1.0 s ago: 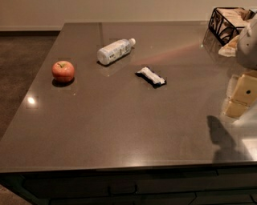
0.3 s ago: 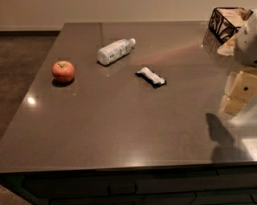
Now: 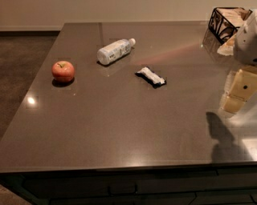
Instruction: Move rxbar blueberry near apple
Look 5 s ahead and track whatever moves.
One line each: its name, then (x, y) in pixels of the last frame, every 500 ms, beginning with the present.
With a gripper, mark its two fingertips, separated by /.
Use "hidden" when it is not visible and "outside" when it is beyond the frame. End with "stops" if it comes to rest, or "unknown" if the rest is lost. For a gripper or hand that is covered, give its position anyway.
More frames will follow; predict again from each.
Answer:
blue and white rxbar snack bar: (151, 76) (151, 76) (151, 76) (151, 76) (151, 76) (151, 76) (151, 76) (151, 76) (151, 76) (148, 75) (135, 71)
robot gripper: (223, 114)/(218, 51) (191, 95)/(198, 46) (165, 82)/(181, 44) (149, 79)/(168, 47) (139, 79)/(159, 51) (135, 81)/(155, 55) (135, 82)/(155, 58) (138, 82)/(156, 64) (143, 81)/(154, 70) (142, 76)/(147, 71) (130, 72)/(135, 66)

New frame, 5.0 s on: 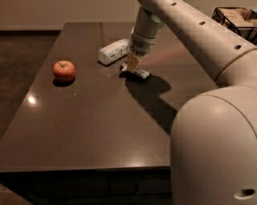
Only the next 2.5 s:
blue and white rxbar snack bar: (135, 71) (120, 71) (105, 71) (99, 74) (97, 76) (97, 77)
robot gripper: (130, 72)/(135, 66) (115, 72)/(119, 66) (100, 72)/(104, 67) (94, 76)/(98, 70) (92, 81)/(97, 70) (91, 84)/(98, 68)

